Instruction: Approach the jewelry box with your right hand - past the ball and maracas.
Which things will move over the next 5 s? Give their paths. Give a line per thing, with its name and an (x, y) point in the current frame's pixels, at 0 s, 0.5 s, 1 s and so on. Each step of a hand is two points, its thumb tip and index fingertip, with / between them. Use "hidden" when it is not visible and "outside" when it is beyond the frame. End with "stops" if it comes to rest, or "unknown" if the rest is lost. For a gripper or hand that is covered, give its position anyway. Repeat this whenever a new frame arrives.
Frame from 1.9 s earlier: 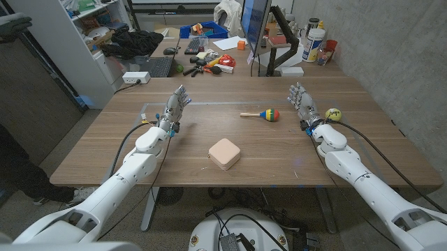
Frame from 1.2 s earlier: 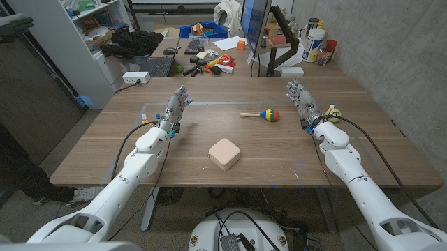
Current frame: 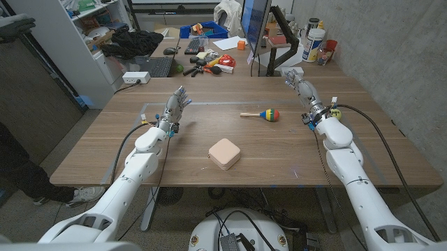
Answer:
right robot hand: (286, 82)/(287, 70) (285, 76)/(284, 65) (285, 71)/(282, 61) (285, 67)/(281, 59) (287, 65)/(282, 58) (288, 64)/(282, 57) (287, 61)/(278, 58) (281, 63)/(271, 60) (276, 66)/(265, 62) (269, 71)/(259, 67) (264, 78)/(253, 73)

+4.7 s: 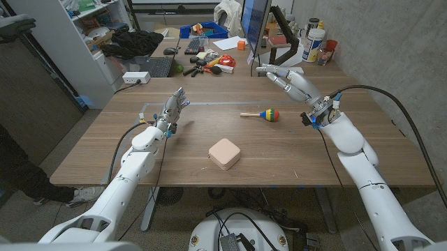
right robot hand: (267, 74)/(256, 69) (262, 80)/(251, 76) (257, 87)/(246, 82) (251, 93)/(242, 88) (248, 99)/(239, 93) (244, 104)/(235, 97) (241, 110)/(233, 103) (237, 116)/(230, 108) (234, 119)/(227, 113) (231, 123)/(225, 117) (228, 127)/(222, 121)

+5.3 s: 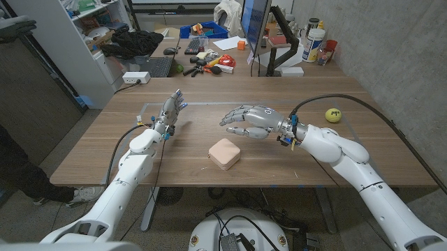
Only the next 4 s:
right robot hand: (226, 130)/(220, 124) (224, 132)/(219, 127) (223, 136)/(217, 130) (221, 139)/(215, 133) (221, 141)/(215, 135) (221, 143)/(216, 138) (222, 144)/(216, 139) stops

